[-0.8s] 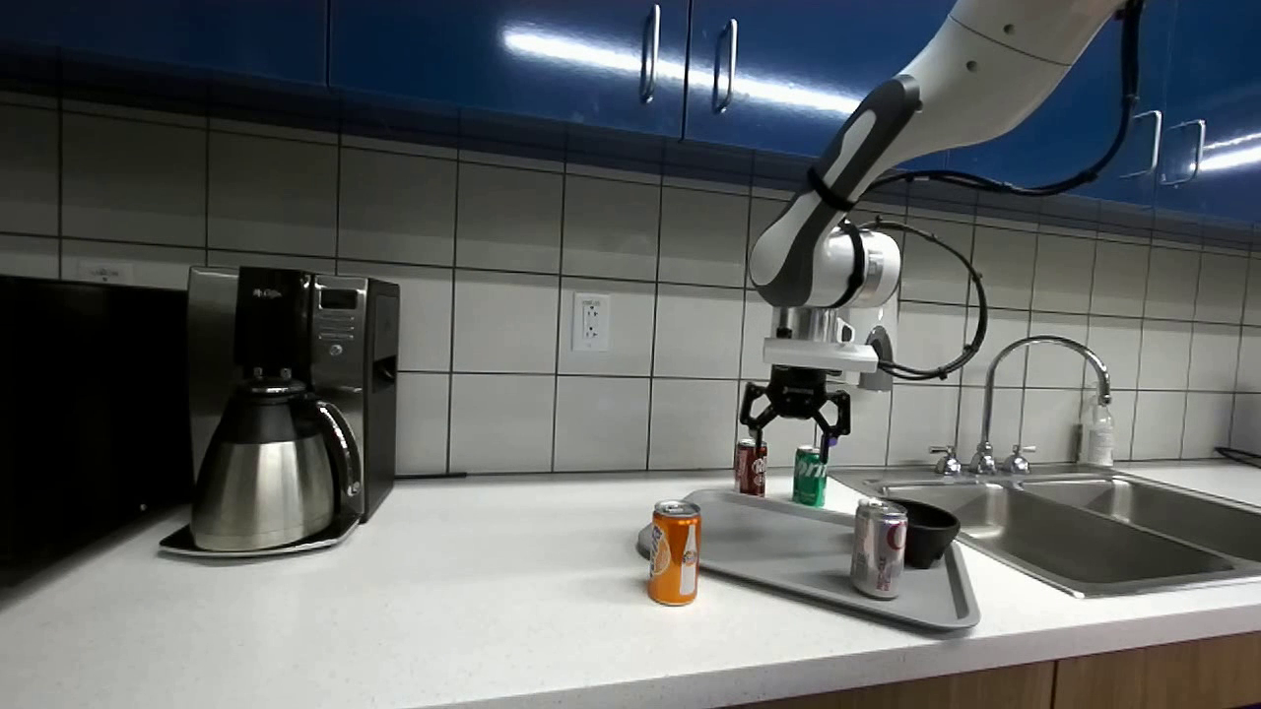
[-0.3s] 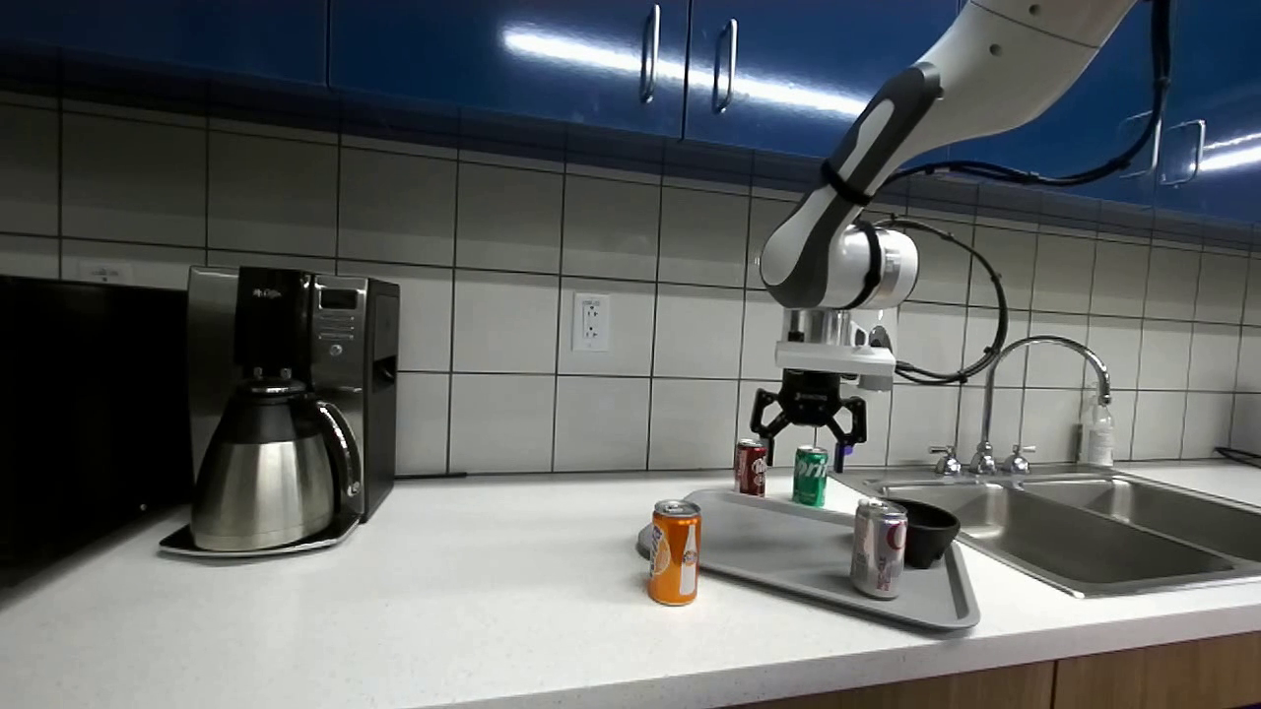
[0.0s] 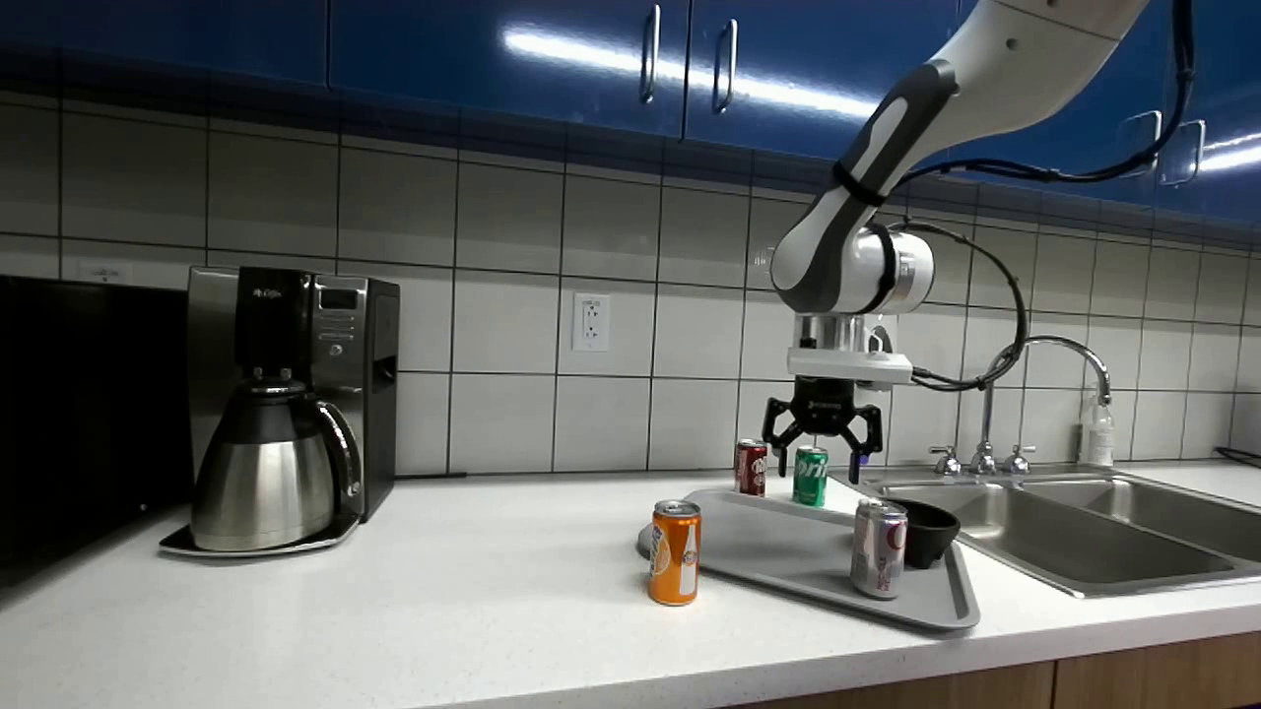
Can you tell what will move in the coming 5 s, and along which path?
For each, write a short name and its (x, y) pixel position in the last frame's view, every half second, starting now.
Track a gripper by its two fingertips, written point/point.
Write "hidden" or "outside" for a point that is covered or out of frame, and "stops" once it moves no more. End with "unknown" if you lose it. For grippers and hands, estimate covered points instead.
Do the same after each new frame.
silver soda can: (879, 549) (879, 549) (879, 549) (879, 549) (879, 549) (876, 548) (872, 544) (868, 539) (853, 519) (829, 515) (807, 520)
gripper: (850, 481)/(785, 476) (881, 488)/(815, 482) (905, 503)/(837, 498) (912, 513)/(842, 508) (906, 521)/(835, 518) (902, 525)/(831, 522) (895, 534)/(847, 532) (895, 528)/(846, 525) (880, 505)/(833, 502) (854, 501)/(808, 499) (833, 503)/(789, 502)

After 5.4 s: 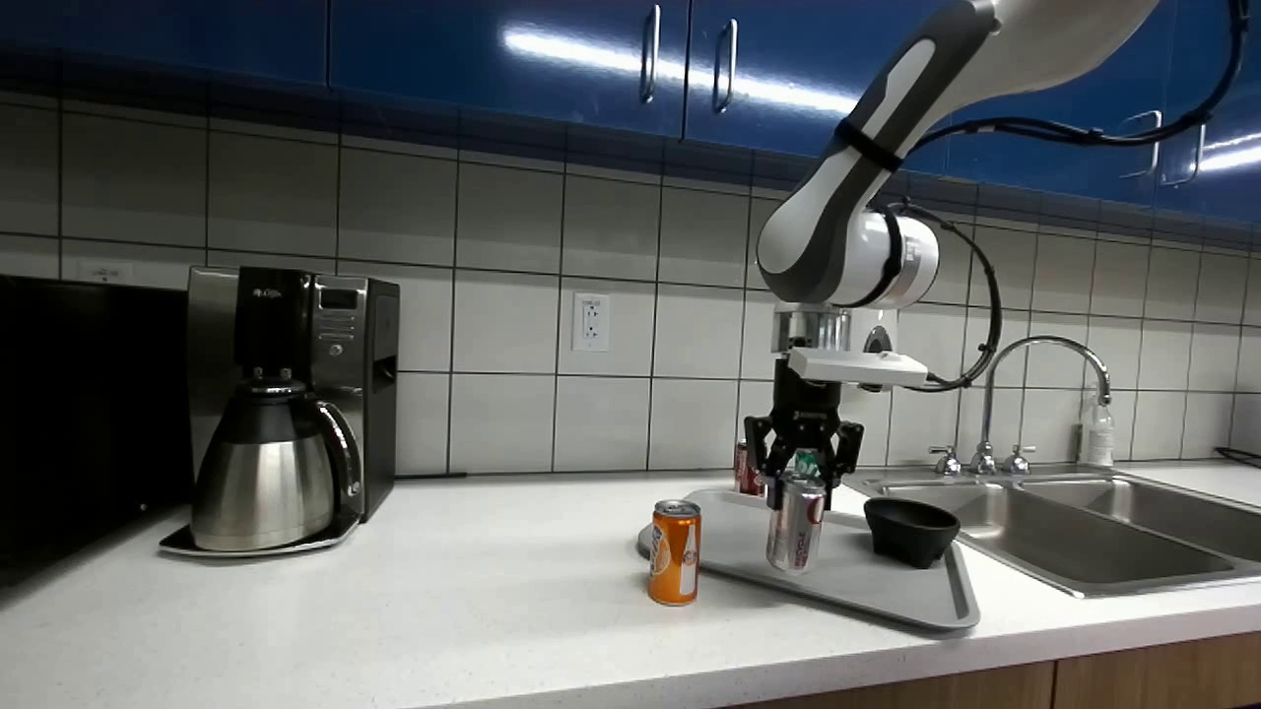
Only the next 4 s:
silver soda can: (794, 526) (785, 540) (780, 551) (781, 559) (785, 570) stops
gripper: (820, 507)/(778, 508) (808, 519)/(767, 522) (803, 529)/(761, 533) (804, 539)/(762, 544) (811, 539)/(757, 546) (814, 530)/(752, 537) (810, 501)/(750, 507) (832, 489)/(773, 496) (865, 483)/(806, 492)

